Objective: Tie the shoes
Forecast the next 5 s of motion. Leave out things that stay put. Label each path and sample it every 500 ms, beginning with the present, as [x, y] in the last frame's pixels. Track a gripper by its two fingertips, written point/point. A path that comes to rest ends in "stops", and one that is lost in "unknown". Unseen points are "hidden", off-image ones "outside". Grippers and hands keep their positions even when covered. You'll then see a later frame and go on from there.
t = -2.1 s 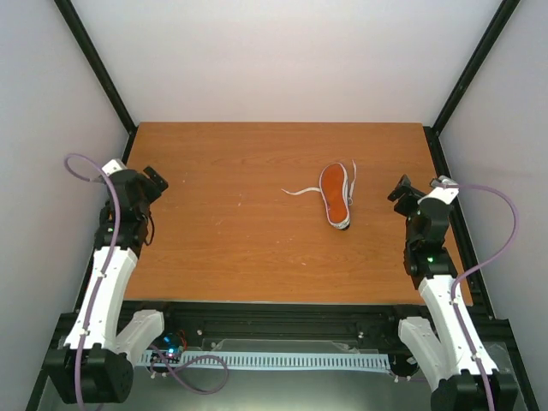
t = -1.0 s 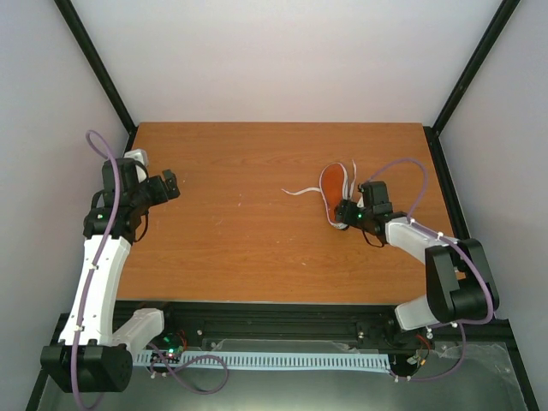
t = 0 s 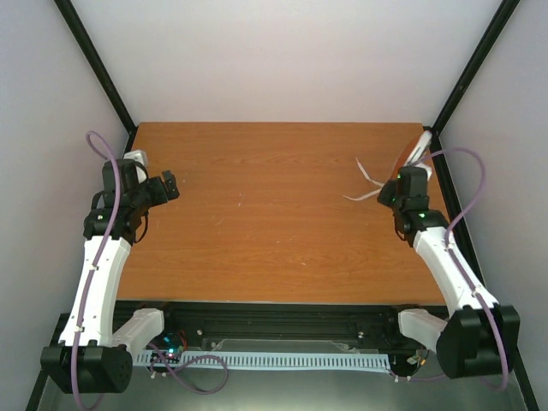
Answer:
black sneaker with white laces: [412, 163] [372, 178] [313, 210] [306, 216] [305, 218] [280, 218] stops
robot's left gripper: [139, 188]/[172, 178] [139, 188]/[172, 178] [139, 188]/[172, 178] [139, 188]/[172, 178] [140, 188]/[173, 178] [140, 188]/[173, 178] [160, 187]/[190, 179] [183, 190]/[213, 187] [177, 193]/[207, 189] [250, 225]/[273, 225] [270, 227]/[290, 228]
robot's right gripper: [392, 186]/[397, 189] [342, 204]/[347, 204] [294, 238]/[315, 235] [297, 212]/[326, 213] [278, 220]/[303, 219] [259, 222]/[285, 215] [324, 196]/[354, 202] [346, 204]/[366, 212] [346, 201]/[351, 204] [354, 184]/[354, 184] [363, 180]/[363, 180]

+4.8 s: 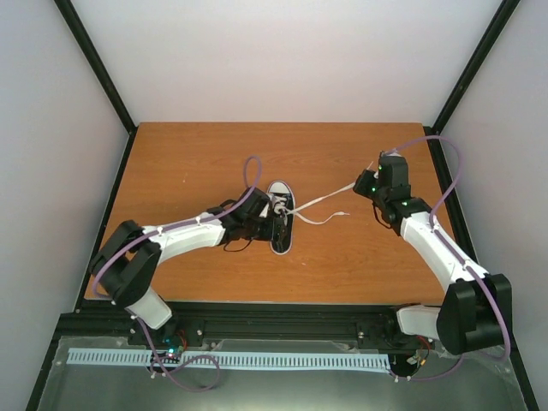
black sneaker with white laces: [280, 218] [281, 217] [282, 216] [283, 216] [283, 216] [283, 216] [285, 223] [287, 232] [291, 244] stops
robot's left gripper: [265, 230]/[287, 232] [275, 226]/[283, 226] [279, 226]/[279, 226] [280, 246]/[281, 247] [280, 233]/[296, 235] [280, 239]/[296, 241] [285, 239]/[297, 241] [284, 244]/[286, 244] [283, 271]/[295, 276] [271, 221]/[295, 234] [290, 214]/[305, 232]
robot's right gripper: [362, 177]/[362, 177] [362, 181]/[362, 181] [349, 223]/[349, 223] [331, 251]/[343, 257] [333, 227]/[355, 240] [327, 217]/[347, 228] [321, 216]/[339, 224] [333, 217]/[333, 217] [339, 189]/[339, 189] [331, 183]/[331, 183] [323, 174]/[323, 174]

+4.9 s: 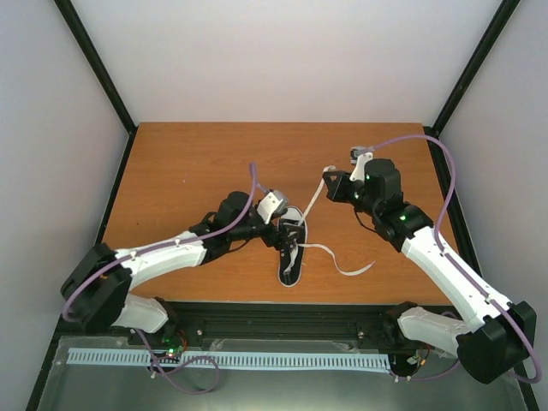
robot's left gripper: [287, 212]/[303, 231] [303, 214]/[312, 222] [295, 220]/[295, 220] [287, 229]/[287, 229] [287, 229]/[288, 229] [287, 229]/[288, 229] [288, 230]/[289, 231] [299, 230]/[301, 232] [303, 221]/[306, 223] [303, 220]/[309, 225] [307, 221]/[310, 224]
robot's right gripper: [324, 175]/[324, 175] [321, 174]/[321, 174] [305, 185]/[305, 185] [301, 198]/[326, 201] [345, 252]/[369, 266] [355, 257]/[371, 269] [361, 263]/[361, 263] [344, 186]/[344, 186] [324, 167]/[324, 167] [323, 165]/[323, 165] [318, 165]/[318, 165]

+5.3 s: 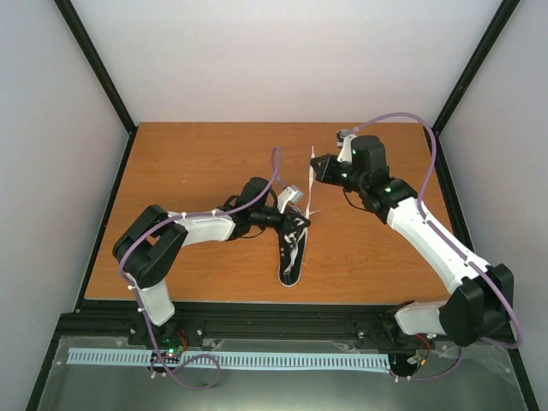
robot's left gripper: [309, 223]/[310, 224] [309, 223]/[310, 224] [304, 232]/[304, 232] [300, 233]/[301, 234] [300, 233]/[300, 233] [299, 234]/[299, 234] [298, 236]/[298, 236] [300, 233]/[300, 233] [299, 230]/[299, 230] [297, 226]/[298, 227] [267, 217]/[279, 224]
robot's right gripper: [311, 162]/[311, 162] [301, 162]/[301, 162] [290, 171]/[290, 171] [286, 177]/[305, 181] [294, 200]/[306, 193] [283, 217]/[291, 209] [282, 231]/[287, 224] [283, 237]/[288, 231] [286, 241]/[290, 238] [290, 240]/[290, 240] [290, 236]/[290, 236]

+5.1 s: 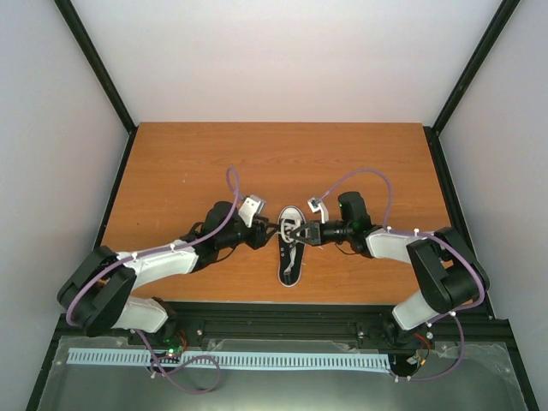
robot's left gripper: [269, 221]/[279, 227] [293, 237]/[299, 243] [295, 239]/[298, 241] [294, 238]/[299, 241] [299, 237]/[299, 237] [289, 230]/[289, 230] [285, 229]/[286, 229] [286, 232]/[286, 232] [286, 232]/[286, 232] [288, 226]/[288, 227] [288, 220]/[288, 220]
robot's right gripper: [291, 235]/[291, 235] [294, 231]/[294, 231] [294, 231]/[294, 231] [294, 231]/[294, 231] [295, 231]/[295, 231] [303, 228]/[316, 229] [307, 246]/[321, 243] [304, 249]/[315, 245] [297, 240]/[305, 237] [301, 236]/[301, 236] [322, 235]/[322, 235]

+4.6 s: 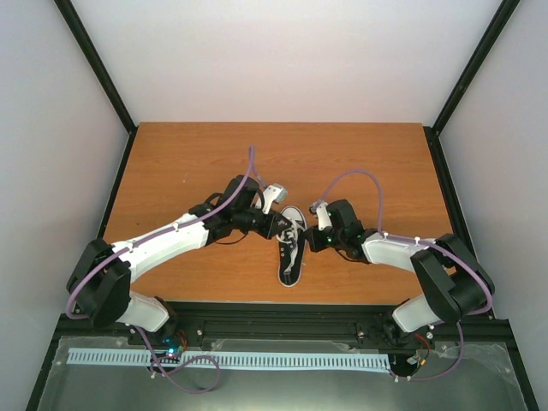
robot's left gripper: [290, 224]/[290, 224] [277, 220]/[277, 220] [229, 251]/[229, 251] [231, 250]/[233, 250] [241, 248]/[258, 252] [262, 245]/[272, 252] [269, 242]/[276, 248] [278, 239]/[278, 239] [287, 235]/[287, 235] stops
robot's right gripper: [303, 234]/[303, 234] [327, 235]/[327, 235] [365, 249]/[365, 249] [370, 247]/[370, 247] [369, 243]/[369, 243] [367, 241]/[367, 241] [367, 240]/[367, 240] [368, 240]/[368, 240] [348, 192]/[348, 192] [312, 190]/[329, 195] [292, 230]/[302, 229]

